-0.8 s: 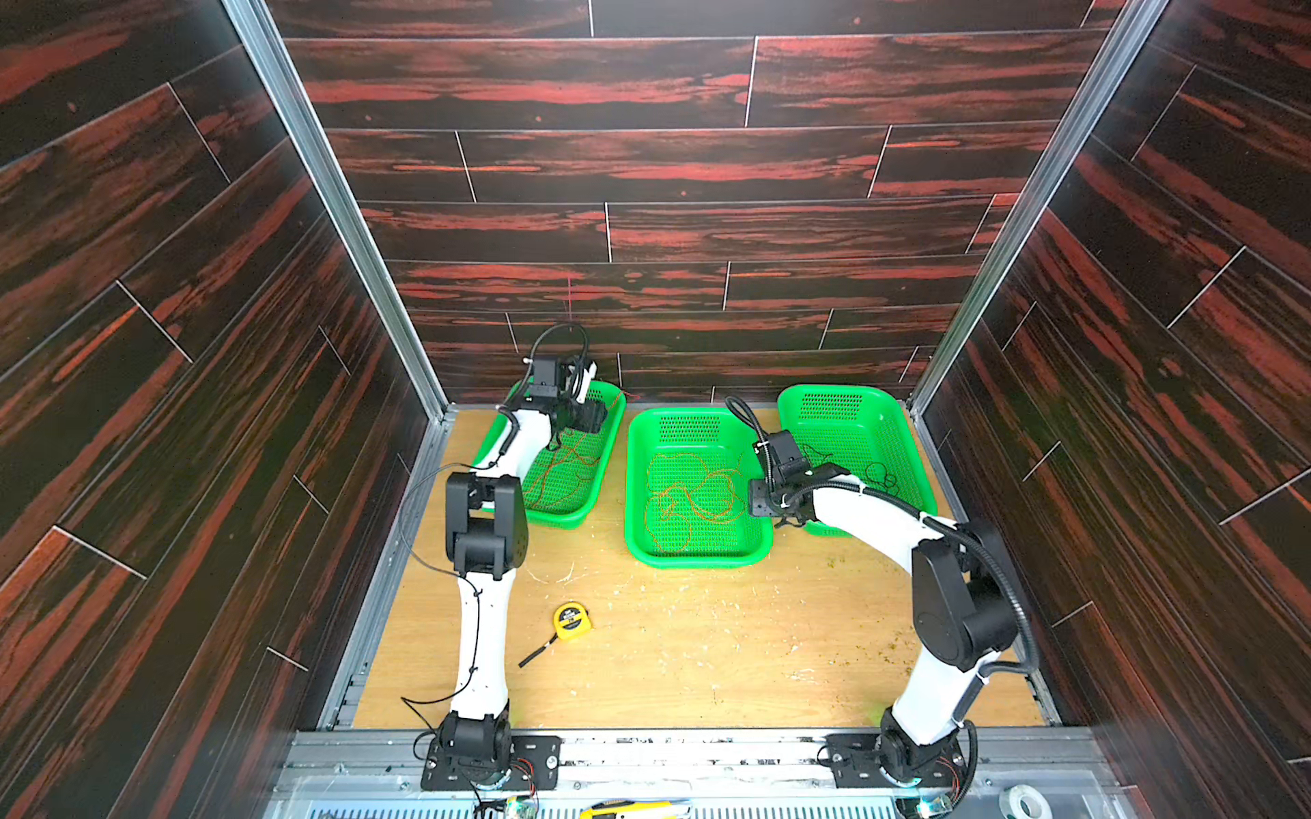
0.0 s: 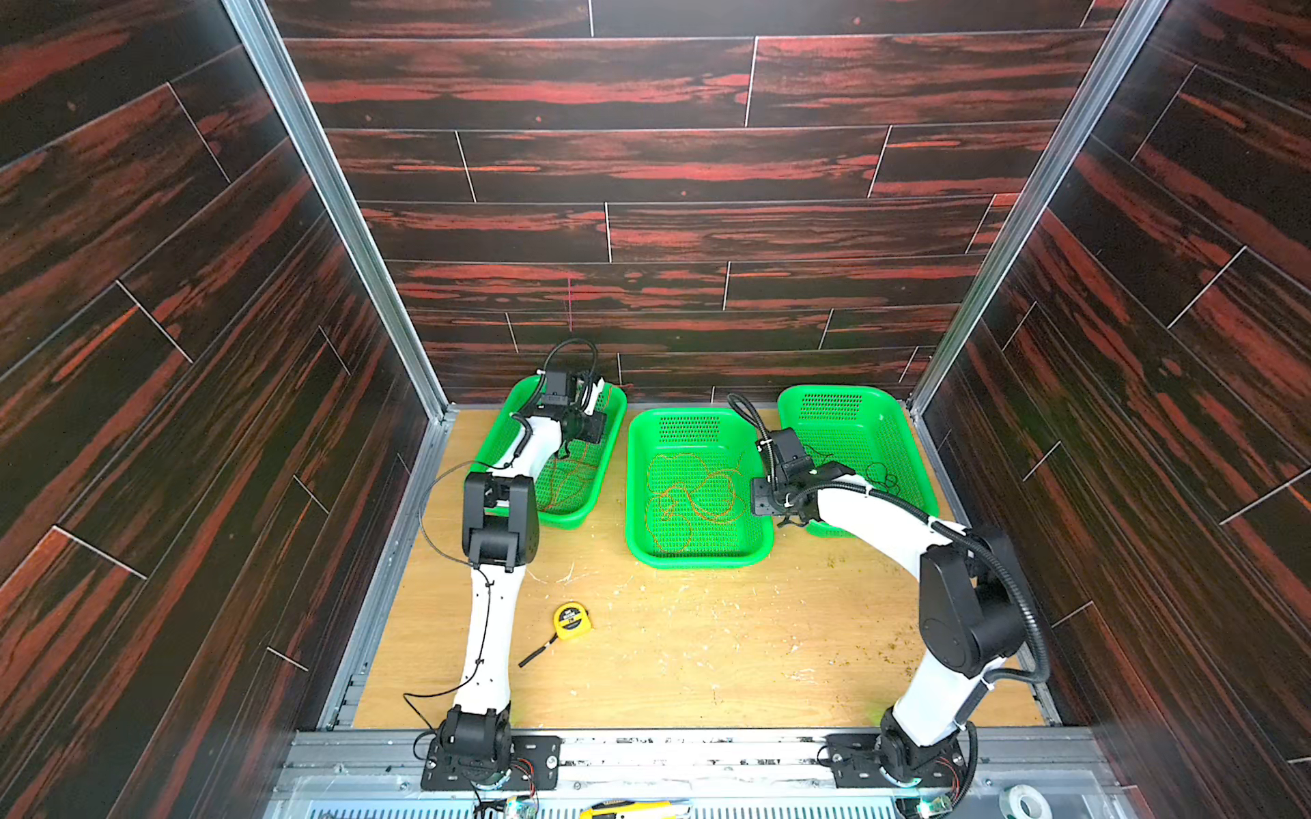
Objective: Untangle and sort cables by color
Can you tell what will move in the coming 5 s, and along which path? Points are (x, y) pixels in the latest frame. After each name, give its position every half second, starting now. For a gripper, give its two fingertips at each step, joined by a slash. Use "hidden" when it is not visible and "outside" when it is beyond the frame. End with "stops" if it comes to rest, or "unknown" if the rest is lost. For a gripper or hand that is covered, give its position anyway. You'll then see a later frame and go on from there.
green plastic basket: (553, 452) (551, 457) (542, 475) (541, 485) (542, 484) (547, 477) (547, 465) (539, 465) (535, 466) (523, 475) (515, 484)
red cable: (559, 469) (557, 464) (550, 460) (553, 458) (556, 457) (567, 457) (576, 446) (576, 442) (565, 441) (550, 455) (547, 467)
robot's left gripper: (600, 425)/(601, 425) (595, 410)/(596, 411) (570, 429)/(572, 430) (576, 410)/(577, 410) (585, 402)/(586, 402) (604, 398)/(605, 399) (608, 402)/(609, 403) (613, 401)/(614, 401) (589, 394)/(591, 394) (557, 431)/(559, 432) (552, 457)/(553, 457)
robot's right gripper: (758, 498)/(789, 498) (757, 495)/(788, 495) (754, 500)/(784, 500) (753, 500)/(783, 500) (747, 502)/(780, 501) (743, 503)/(776, 502) (735, 502)/(768, 500) stops

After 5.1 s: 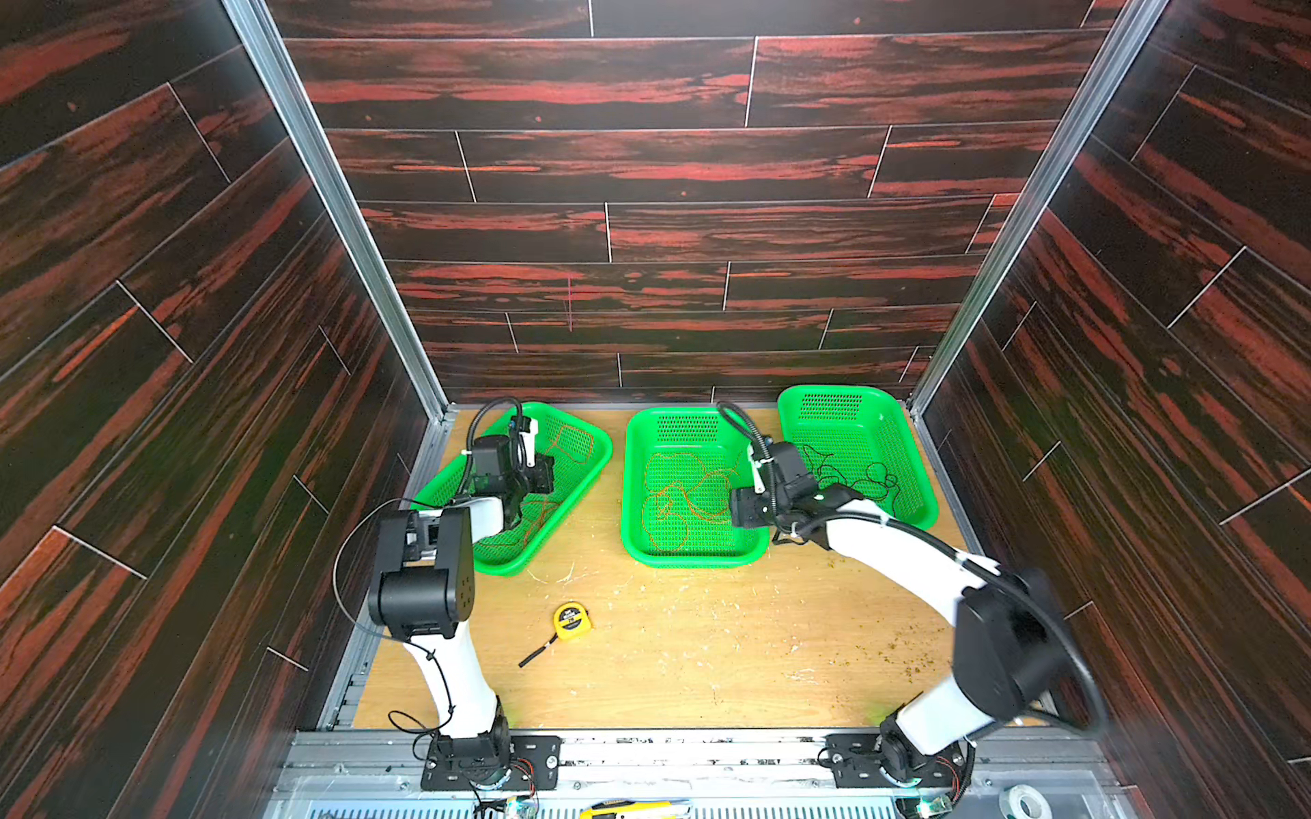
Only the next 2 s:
robot's left gripper: (551, 460)/(555, 460) (514, 455)/(558, 455) (457, 519)/(510, 507) (475, 511)/(524, 502) (481, 518)/(529, 509)
robot's right gripper: (731, 503)/(768, 500) (734, 494)/(783, 483) (854, 510)/(910, 516) (840, 527)/(888, 530) (839, 508)/(886, 509)

